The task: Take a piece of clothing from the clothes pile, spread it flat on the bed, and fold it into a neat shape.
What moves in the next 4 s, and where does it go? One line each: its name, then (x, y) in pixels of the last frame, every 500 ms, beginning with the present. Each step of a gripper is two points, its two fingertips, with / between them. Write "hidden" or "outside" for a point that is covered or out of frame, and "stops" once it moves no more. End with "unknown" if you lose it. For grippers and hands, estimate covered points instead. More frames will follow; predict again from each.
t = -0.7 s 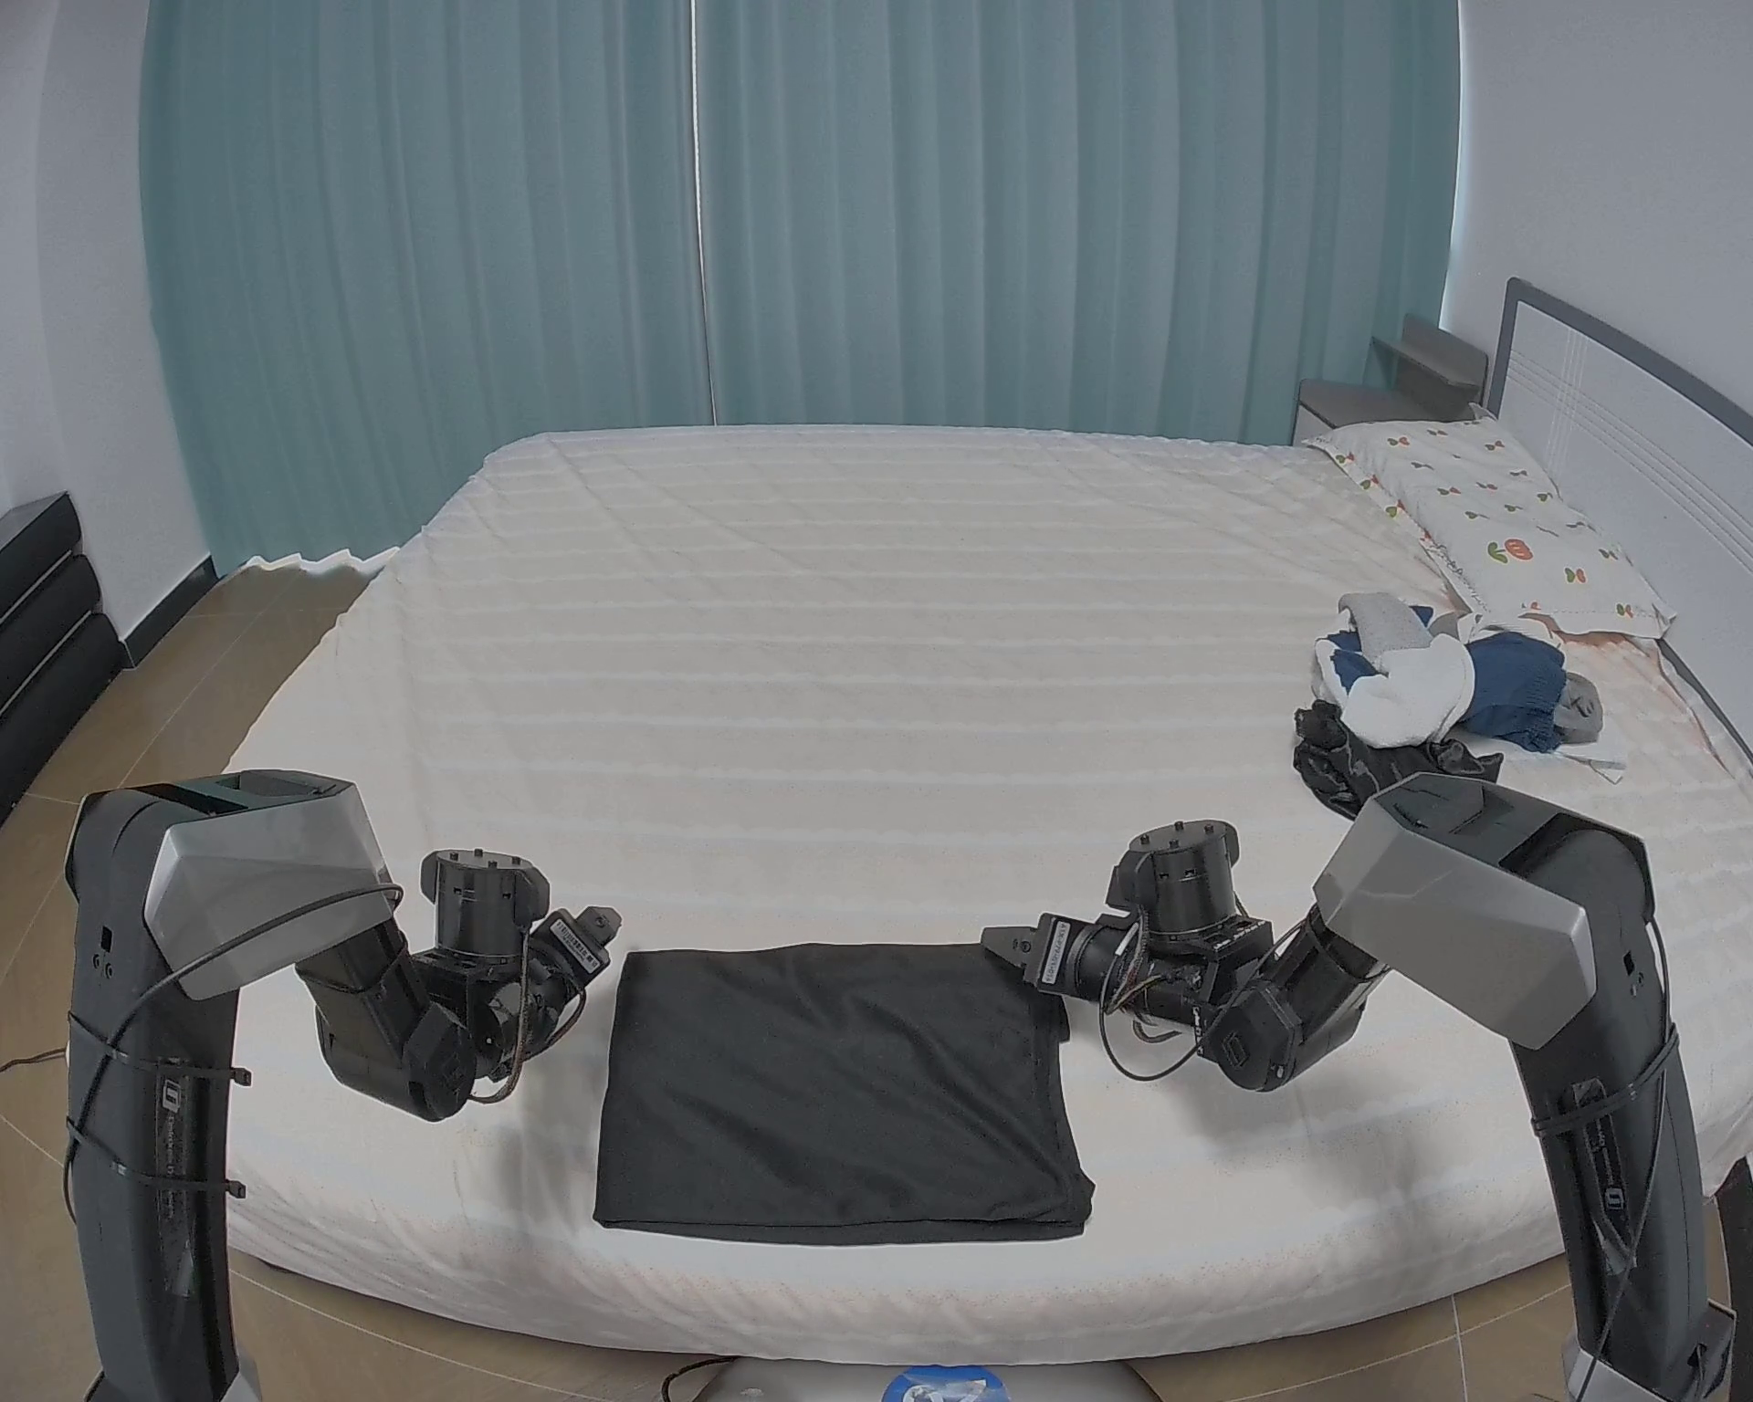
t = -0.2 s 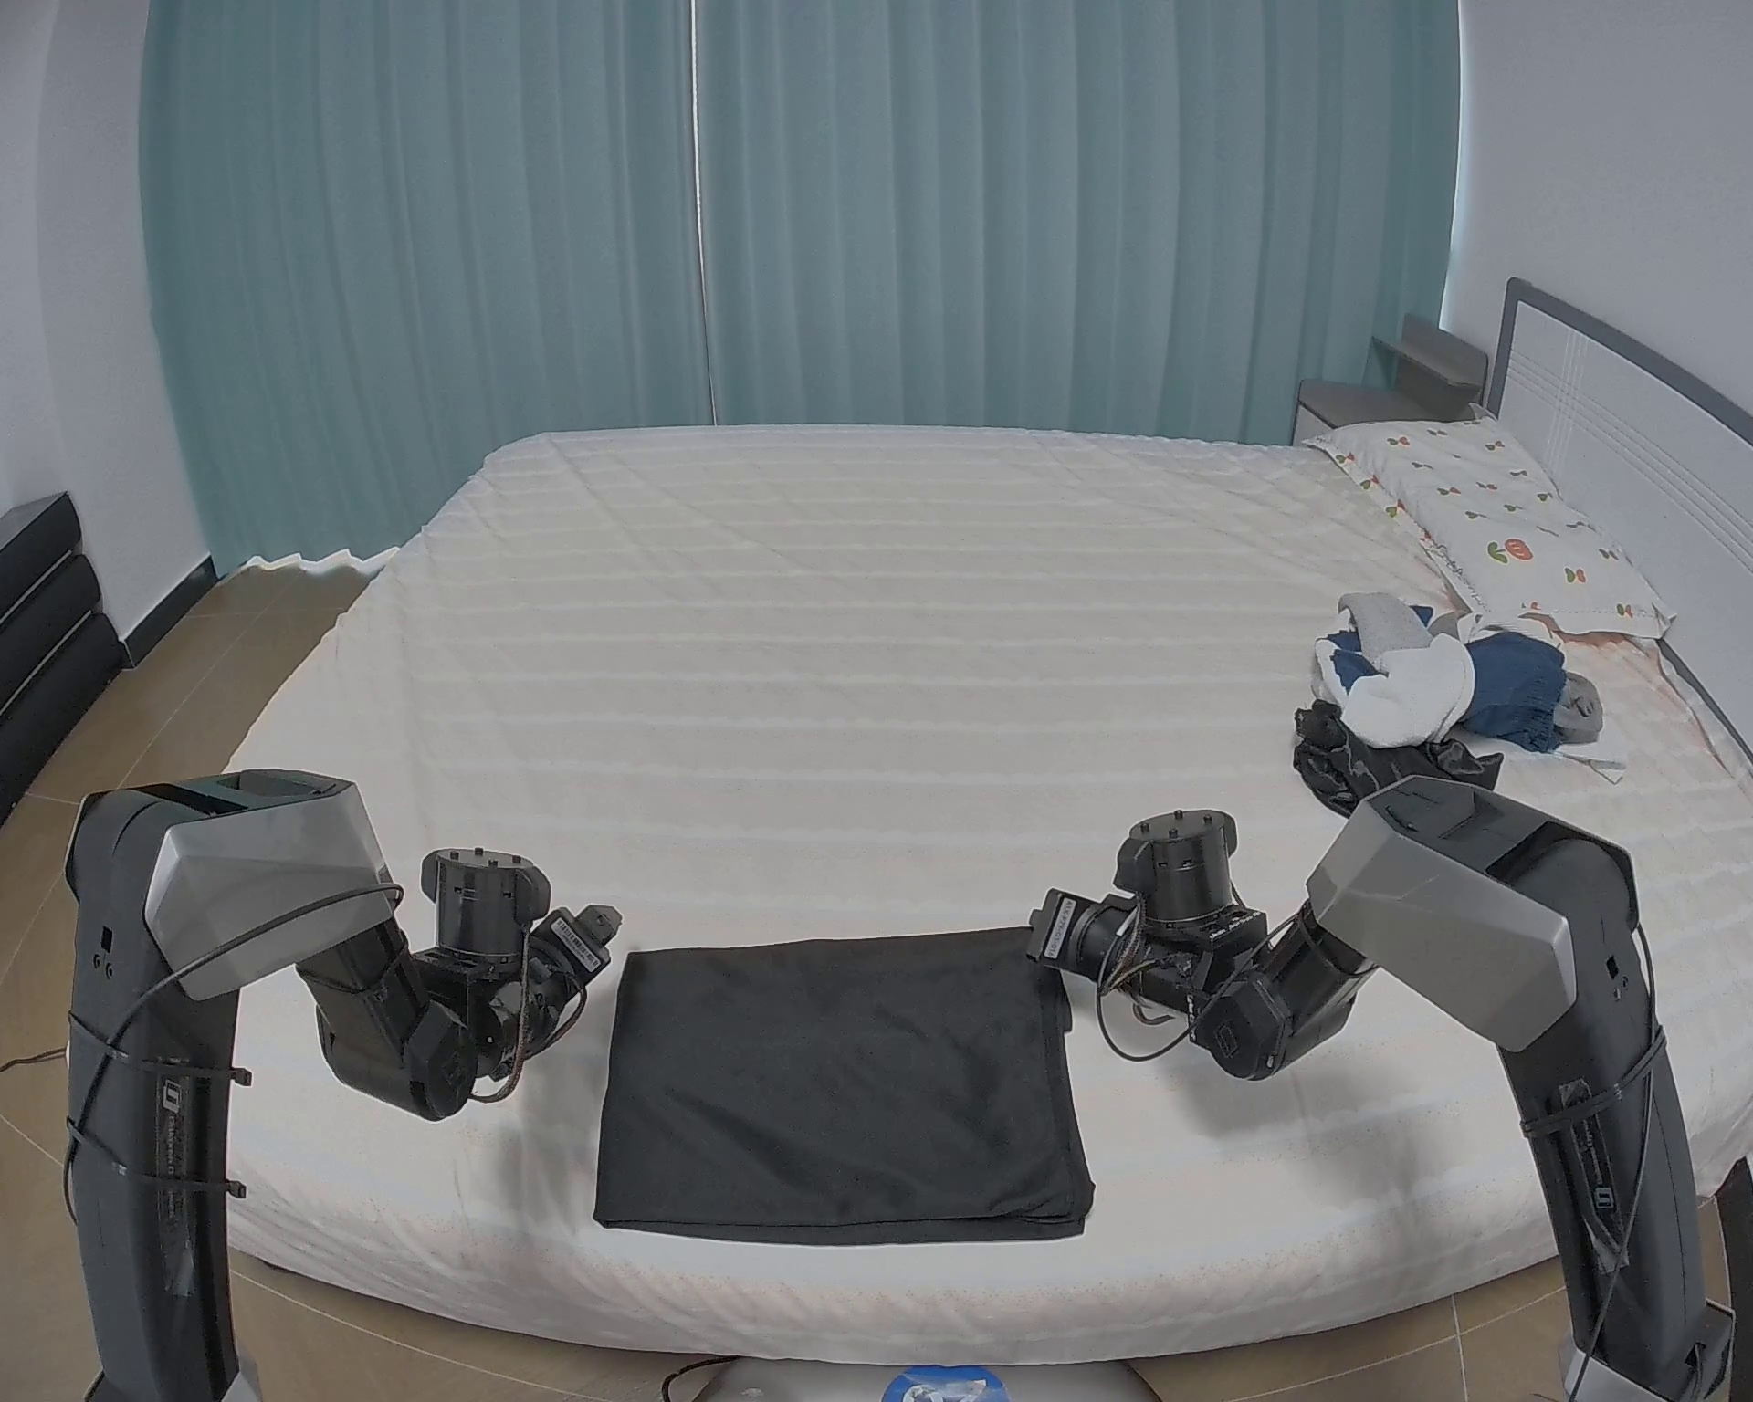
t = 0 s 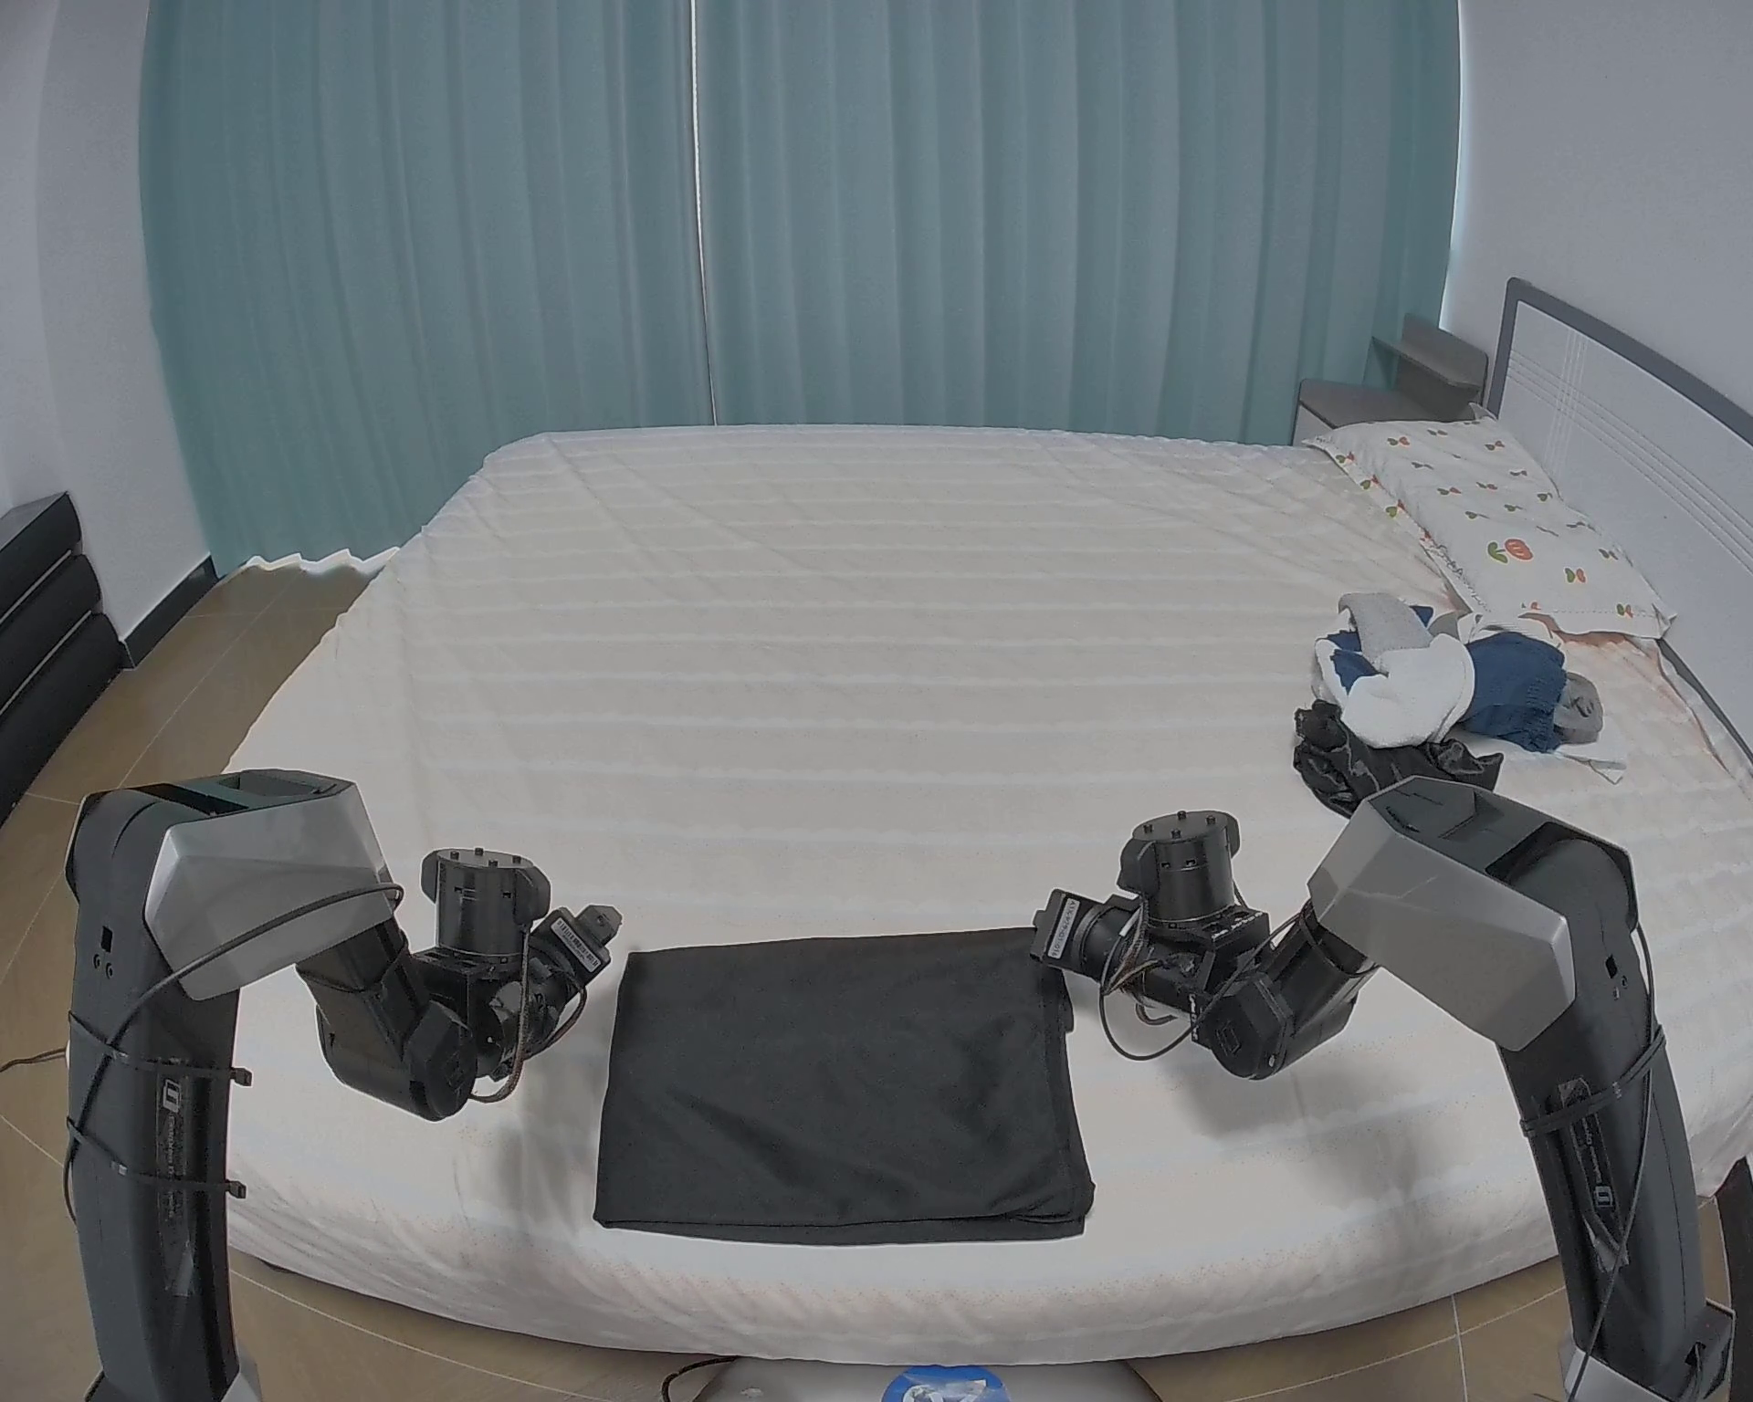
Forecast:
robot's left gripper: (538, 990)/(615, 917) (538, 993)/(615, 920) (508, 979)/(583, 902) (408, 882)/(492, 800) (243, 849)/(345, 790) (147, 956)/(251, 922) (37, 1102)/(140, 1106) (49, 1151)/(167, 1201) (87, 1171)/(212, 1239)
robot's right gripper: (1044, 905)/(1049, 907) (1037, 905)/(1081, 919) (1142, 884)/(1231, 922) (1342, 862)/(1428, 904) (1494, 839)/(1577, 871) (1569, 1020)/(1657, 1000) (1633, 1195)/(1731, 1129) (1653, 1175)/(1751, 1100) (1643, 1185)/(1737, 1118)

